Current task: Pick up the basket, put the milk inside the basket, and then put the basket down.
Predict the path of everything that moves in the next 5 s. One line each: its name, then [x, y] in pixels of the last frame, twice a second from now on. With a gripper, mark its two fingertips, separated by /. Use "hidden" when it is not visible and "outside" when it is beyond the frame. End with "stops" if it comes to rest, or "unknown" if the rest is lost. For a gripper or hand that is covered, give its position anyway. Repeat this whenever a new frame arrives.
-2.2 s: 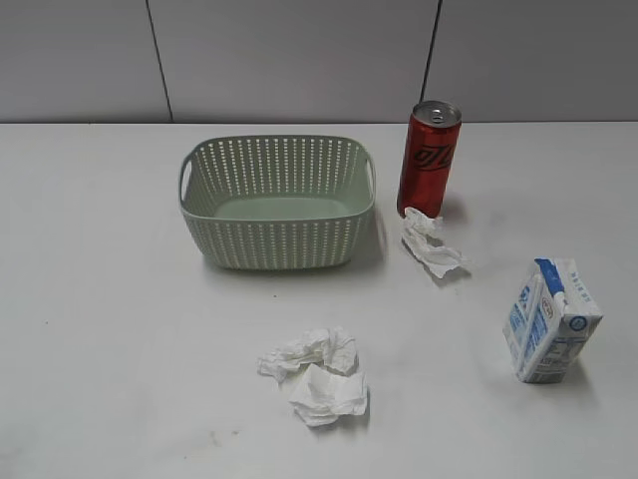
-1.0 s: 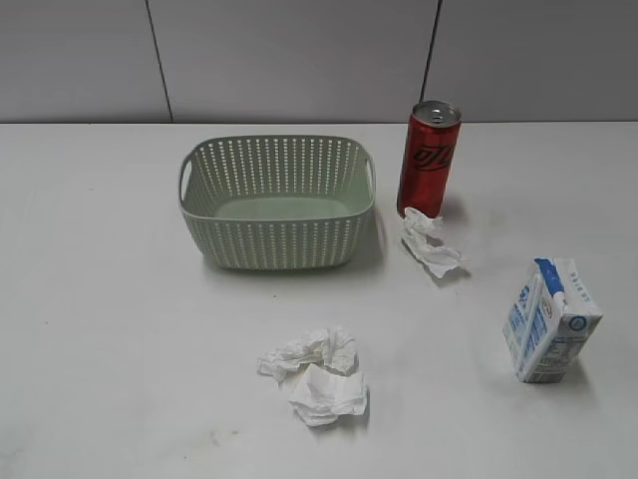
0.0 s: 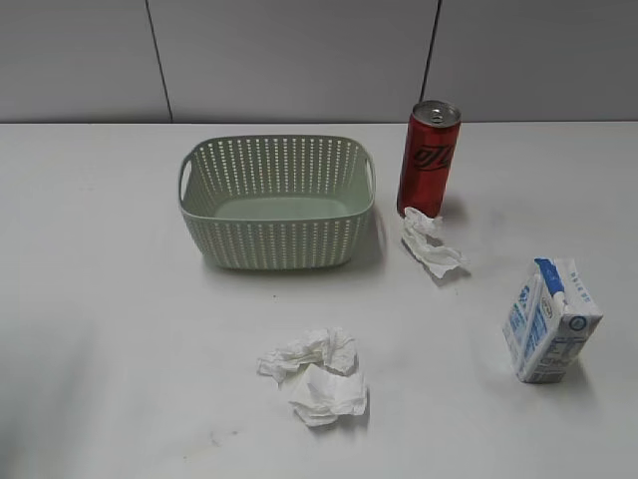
green perforated plastic basket: [277, 203] [277, 203] [277, 203] [277, 203] [279, 203] [278, 192] [276, 175] [238, 247] [225, 267] stops
robot's left gripper: outside [94, 148]/[148, 146] [174, 173]/[223, 174] [182, 214]/[229, 214] [195, 217]/[218, 215] [204, 220]/[204, 220] [180, 178]/[180, 178] [131, 274]/[131, 274] [129, 288]/[129, 288] stops
robot's right gripper: outside outside outside outside outside outside outside outside outside outside [544, 287]/[617, 285]

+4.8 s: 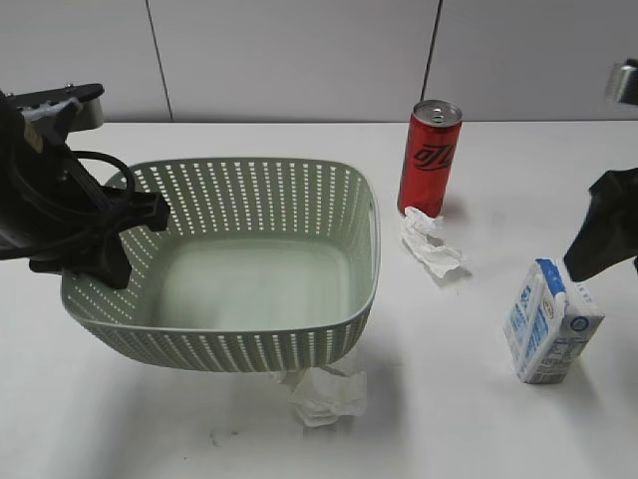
green perforated plastic basket: [223, 263] [223, 263] [223, 263] [223, 263] [225, 274] [225, 273] [224, 271] [222, 279] [222, 281] [226, 234] [237, 203]
blue and white milk carton: [552, 320] [552, 320] [552, 320] [575, 319] [483, 103] [378, 185] [272, 266] [264, 268] [263, 270] [265, 222] [271, 191]
robot's left gripper: [126, 286]/[126, 286] [126, 286]/[126, 286] [127, 286]/[127, 286] [127, 285]/[127, 285] [128, 295]/[128, 295] [129, 292]/[129, 292] [128, 288]/[128, 288] [127, 293]/[127, 293] [125, 298]/[125, 298] [125, 277]/[125, 277] [170, 202]/[170, 202]
robot's right gripper: [574, 272]/[635, 278] [529, 302]/[600, 301] [528, 329]/[577, 328] [553, 326]/[585, 324] [456, 108]/[490, 99] [270, 211]/[303, 194] [243, 276]/[285, 256] [243, 191]/[317, 166] [564, 138]/outside outside outside

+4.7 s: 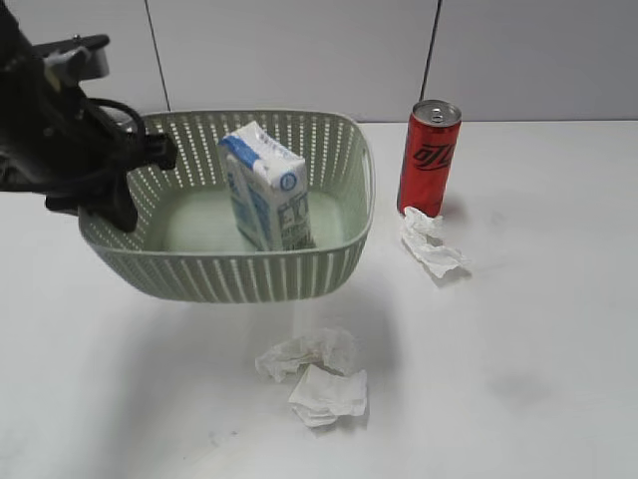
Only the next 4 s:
green perforated plastic basket: [229, 206] [241, 202] [253, 198] [265, 194] [265, 204] stops
blue and white milk carton: [266, 193] [273, 190] [281, 187] [288, 184] stops
robot's left gripper: [135, 229]/[135, 229] [182, 201]/[182, 201] [183, 212]/[183, 212] [188, 209]/[191, 209] [157, 197]/[210, 187] outside outside outside outside

